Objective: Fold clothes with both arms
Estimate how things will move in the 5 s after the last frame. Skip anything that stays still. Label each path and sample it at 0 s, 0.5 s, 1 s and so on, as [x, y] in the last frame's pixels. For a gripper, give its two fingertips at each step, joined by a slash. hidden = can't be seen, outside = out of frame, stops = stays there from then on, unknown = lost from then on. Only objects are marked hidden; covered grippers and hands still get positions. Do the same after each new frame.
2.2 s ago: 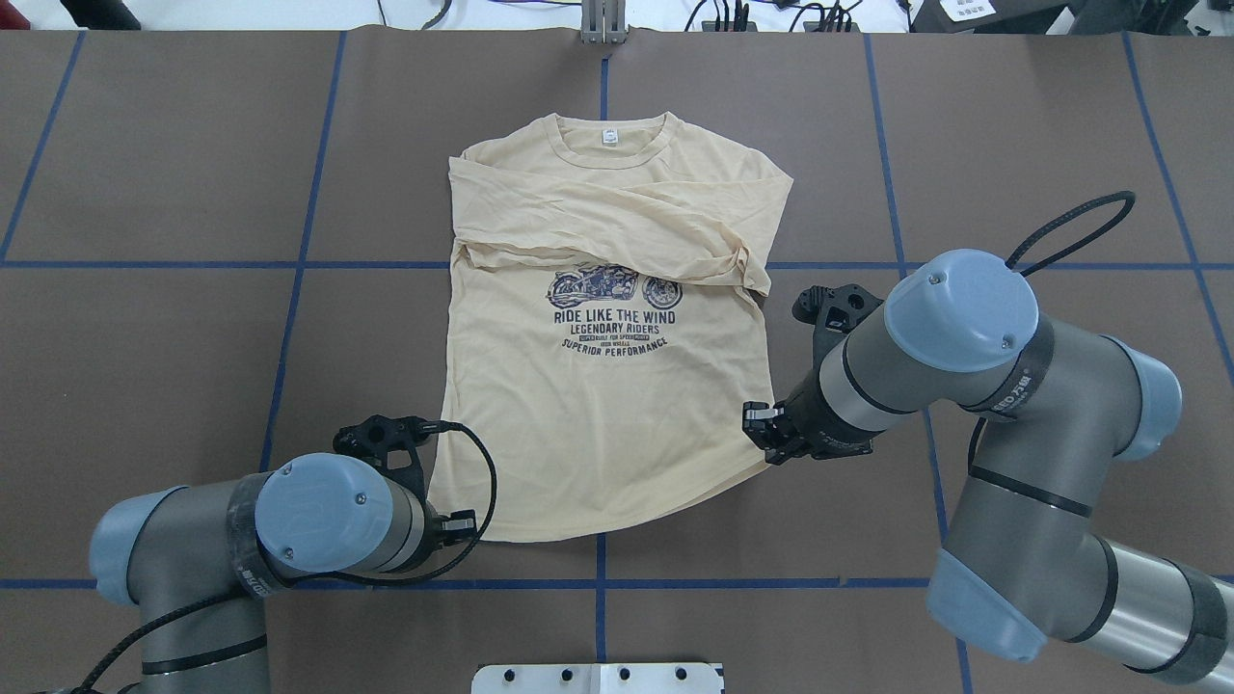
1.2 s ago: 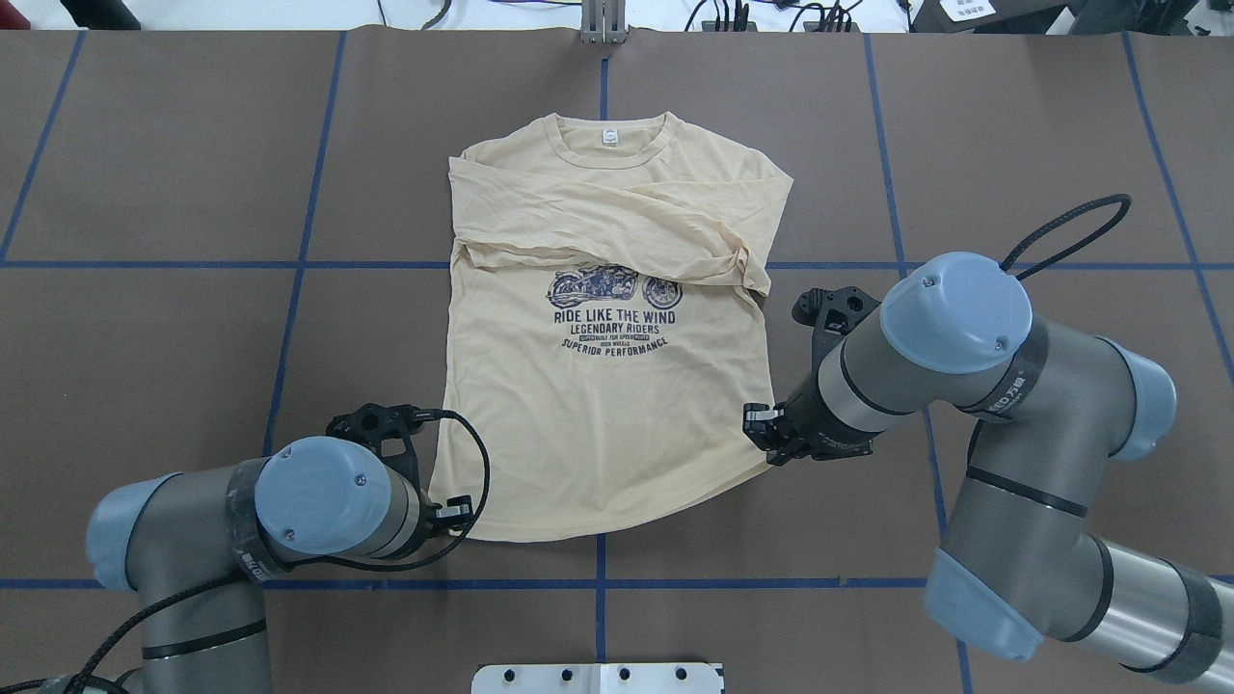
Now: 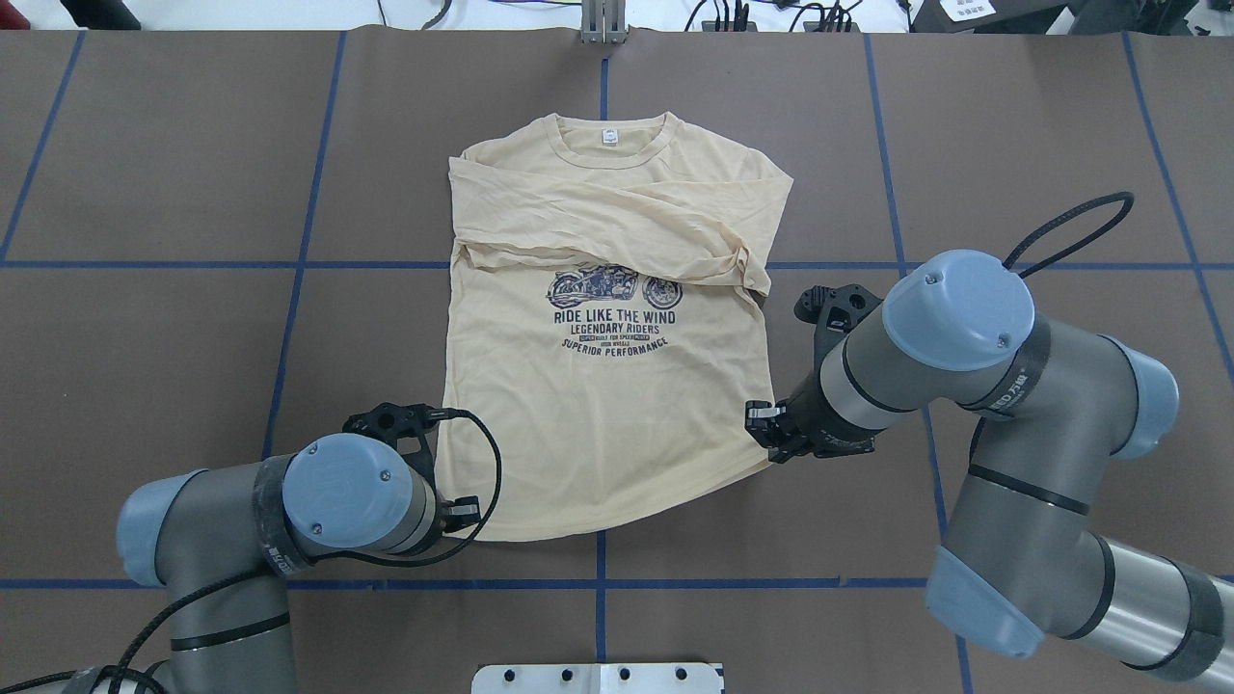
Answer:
cream printed T-shirt: [605, 324] [605, 324] [605, 361] [604, 403] [603, 379] [602, 334] [602, 290] [597, 274] stops
robot's left gripper: [434, 528]/[435, 527] [435, 522]/[435, 522] [417, 519]/[418, 519] [425, 615]/[426, 615] [425, 581]/[426, 581] [391, 402]/[392, 402] [386, 271]/[387, 271] [387, 191]/[388, 191] [433, 197]/[434, 196] [461, 210]/[462, 210] [439, 197]/[439, 196]
robot's right gripper: [774, 454]/[775, 455] [775, 452]/[776, 453] [789, 467]/[791, 467] [800, 570]/[801, 571] [788, 520]/[789, 520] [789, 340]/[791, 341] [785, 213]/[786, 213] [755, 161]/[756, 162] [731, 177]/[732, 178] [718, 186]/[719, 187] [729, 173]/[730, 173]

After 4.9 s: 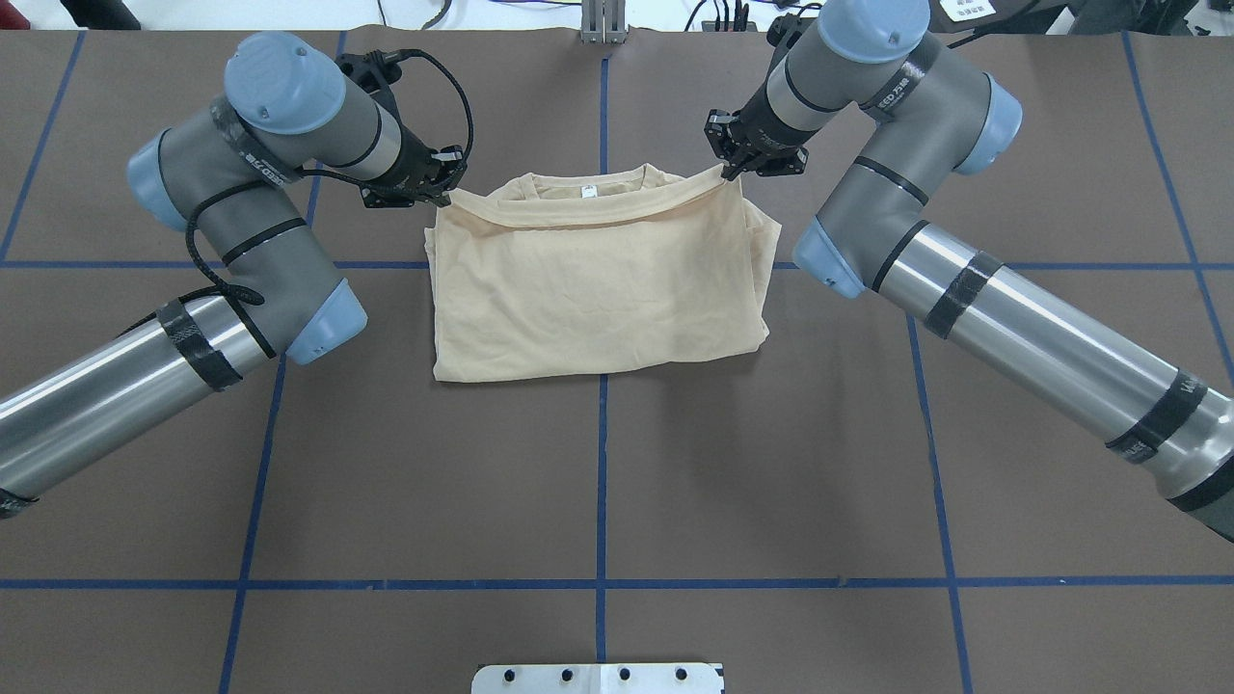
robot's left gripper: [444, 200]/[444, 199] [414, 179]/[414, 179] [414, 175]/[414, 175] [423, 170]/[429, 167] [398, 175]/[452, 154] [391, 171]/[455, 146] [382, 174]/[447, 148] stops
robot's right gripper: [727, 174]/[728, 175] [740, 171]/[741, 171] [741, 170]/[742, 170] [731, 166]/[732, 167] [712, 156]/[753, 174] [717, 181]/[779, 207] [741, 263]/[801, 291] [736, 314]/[797, 339] [716, 326]/[775, 349] [718, 328]/[759, 344] [728, 320]/[760, 333]

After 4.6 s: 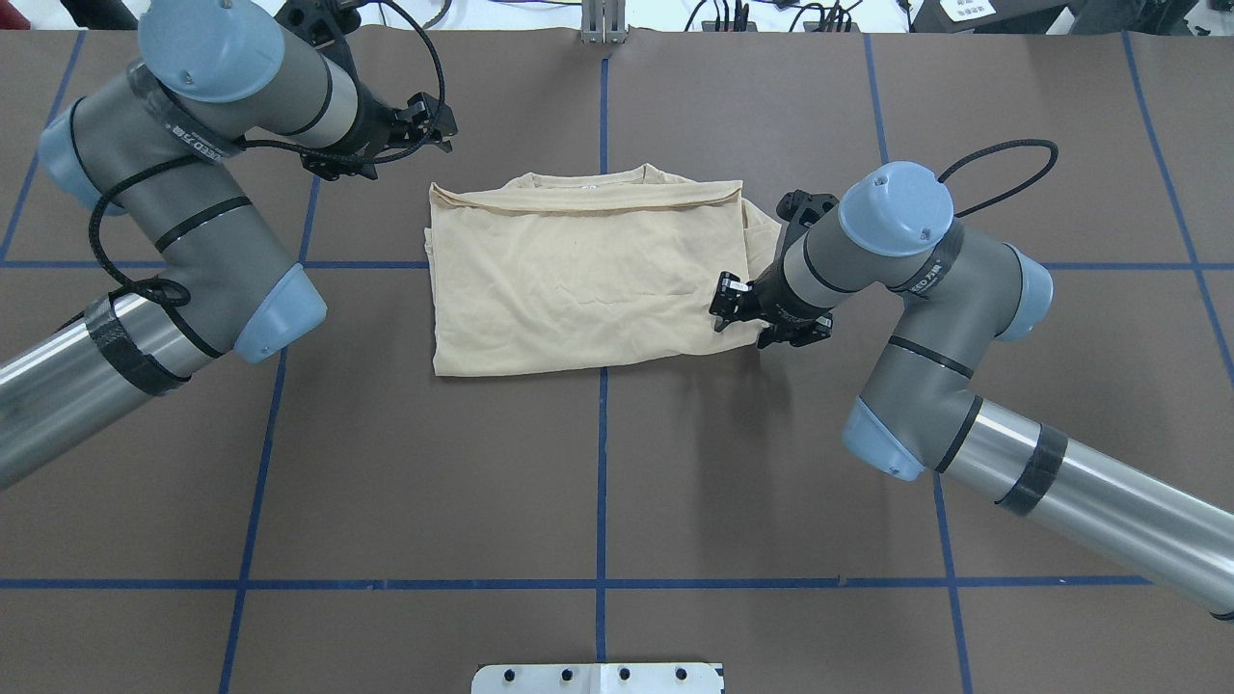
cream printed T-shirt: [598, 272] [598, 272] [618, 282] [641, 293] [663, 304] [703, 350] [711, 416] [723, 476] [735, 498] [745, 509] [750, 515]
robot's left gripper: [377, 170]/[445, 145] [378, 174]/[446, 150] [381, 173]/[450, 150] [380, 174]/[449, 151] [380, 176]/[448, 152] [380, 180]/[449, 157] [375, 181]/[443, 158] [371, 184]/[440, 162] [374, 189]/[442, 168] [387, 195]/[456, 173] [459, 297]/[530, 274]
robot's right gripper: [719, 326]/[760, 342] [732, 320]/[759, 330] [748, 322]/[751, 323] [773, 319]/[776, 321] [819, 364]/[822, 365] [834, 461]/[838, 462] [812, 581]/[816, 583] [824, 671]/[827, 672] outside [826, 642]/[879, 668] [820, 458]/[889, 507]

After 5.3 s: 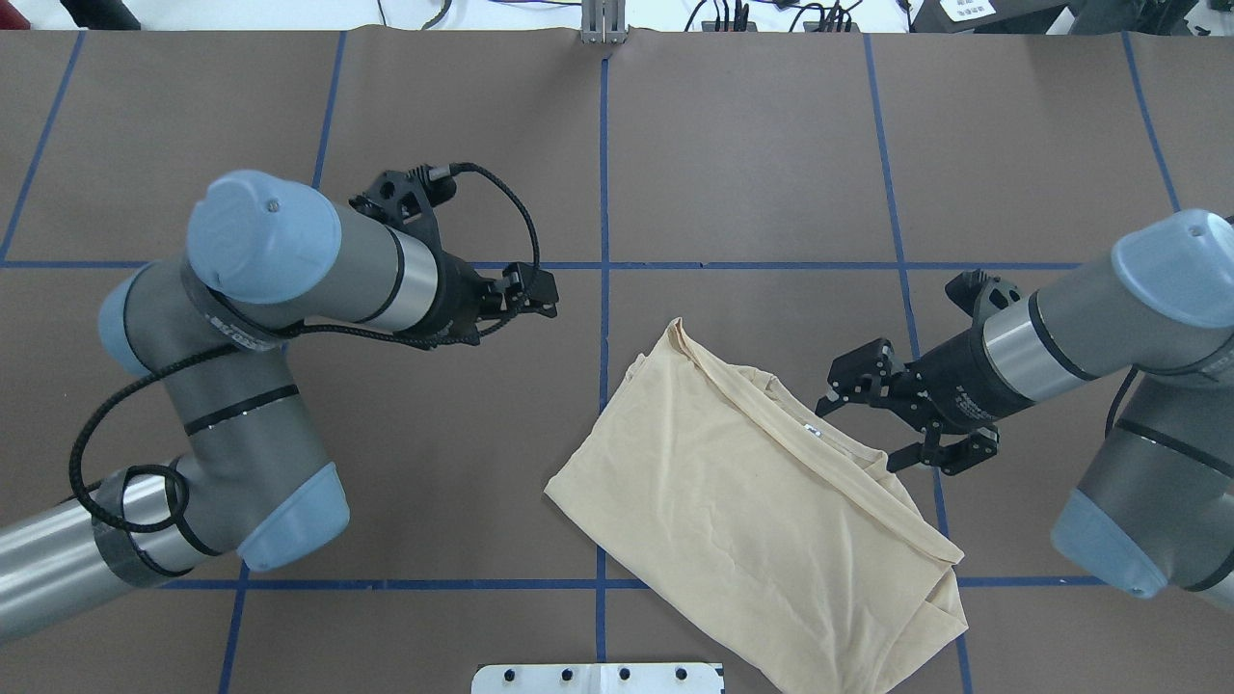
robot's left gripper: [502, 376]/[570, 347] [511, 431]/[575, 401] [523, 437]/[587, 409] [531, 446]/[593, 420] [532, 449]/[594, 422] [537, 470]/[600, 445] [538, 488]/[601, 463] [539, 489]/[597, 467] [550, 487]/[596, 470] [550, 487]/[596, 470] [561, 487]/[596, 474]
robot's right gripper: [818, 379]/[880, 430] [809, 351]/[870, 400] [798, 343]/[859, 391] [796, 340]/[857, 389] [796, 339]/[856, 388] [796, 339]/[856, 388] [797, 339]/[857, 388] stops

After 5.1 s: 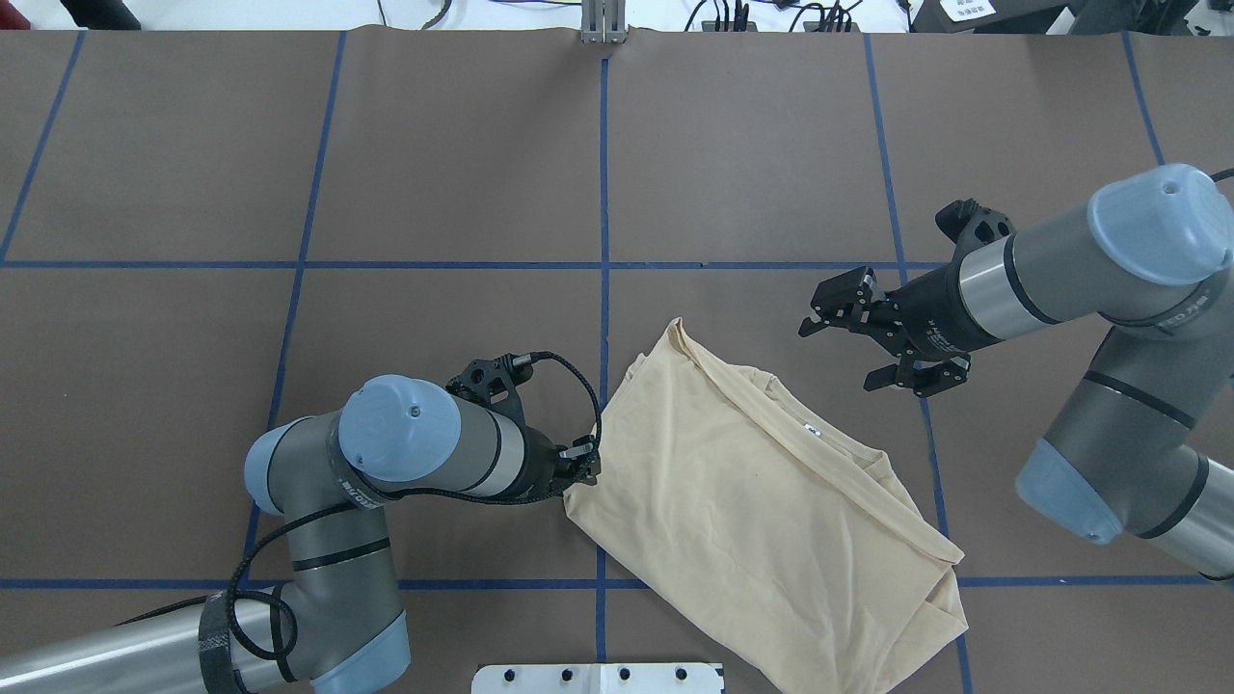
cream printed T-shirt: [752, 515] [751, 512] [747, 506] [710, 474] [678, 428] [643, 381] [635, 355] stops
robot's left gripper: [564, 487]/[594, 475] [584, 482]/[585, 482] [563, 440]/[564, 439] [546, 359]/[548, 358] [551, 281]/[552, 280] [540, 224]/[542, 223] [558, 190]/[560, 190] [540, 185]/[567, 174] [478, 189]/[539, 166] [395, 212]/[464, 197] [365, 224]/[435, 210]
robot's right gripper: [804, 332]/[863, 381] [806, 332]/[865, 380] [808, 332]/[867, 381] [808, 331]/[868, 380] [811, 328]/[870, 376] [814, 324]/[873, 373] [816, 321]/[874, 370] [820, 312]/[878, 361] [790, 303]/[856, 341] [716, 353]/[793, 366] [689, 426]/[765, 415]

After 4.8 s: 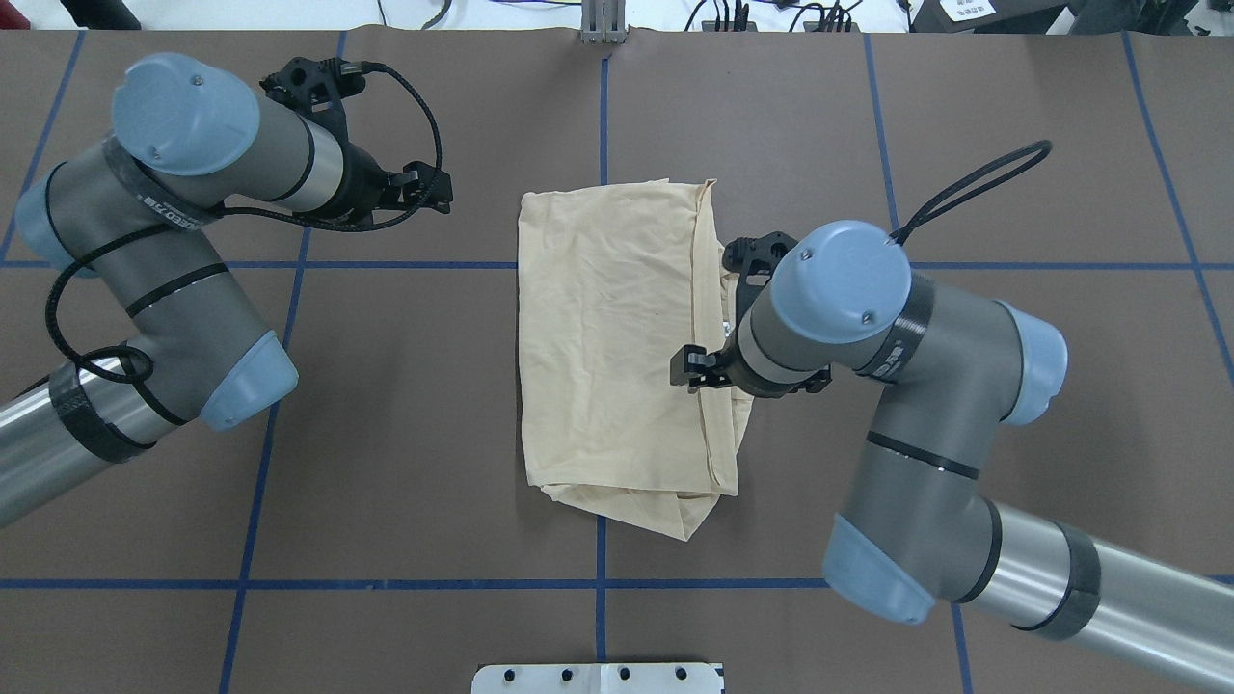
robot's right gripper: [690, 401]/[767, 400] [696, 450]/[770, 435] [706, 470]/[778, 452] [705, 475]/[776, 455] [710, 479]/[779, 459] [717, 466]/[787, 447] [728, 456]/[799, 437] [736, 455]/[806, 436] [721, 459]/[791, 439] [705, 464]/[765, 448] [730, 463]/[748, 458]

